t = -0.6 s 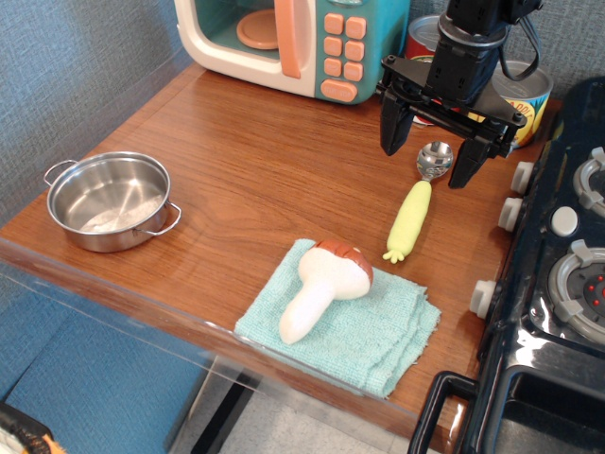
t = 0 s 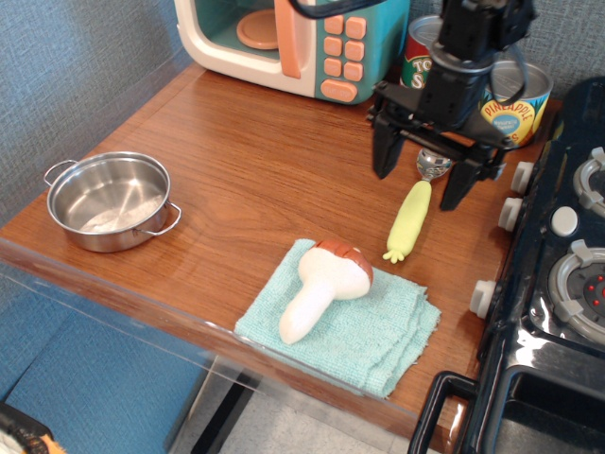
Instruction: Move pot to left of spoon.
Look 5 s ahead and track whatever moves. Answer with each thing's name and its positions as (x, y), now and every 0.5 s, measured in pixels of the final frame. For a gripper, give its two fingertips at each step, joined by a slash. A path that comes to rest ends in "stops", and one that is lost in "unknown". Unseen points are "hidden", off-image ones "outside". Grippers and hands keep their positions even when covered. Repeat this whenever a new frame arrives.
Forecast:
small steel pot: (111, 201) (111, 201) (111, 201) (111, 201) (106, 202) (100, 204) (158, 169) (232, 126) (311, 130) (297, 150) (302, 158)
black robot gripper: (381, 177)/(446, 209) (287, 166)/(352, 190) (193, 156)/(258, 171) (125, 180)/(192, 189) (110, 200)/(176, 206) (129, 211)/(171, 213) (198, 184)/(221, 186) (279, 151)/(289, 153) (349, 159)/(359, 163) (333, 176)/(348, 183) (329, 157)/(368, 173)

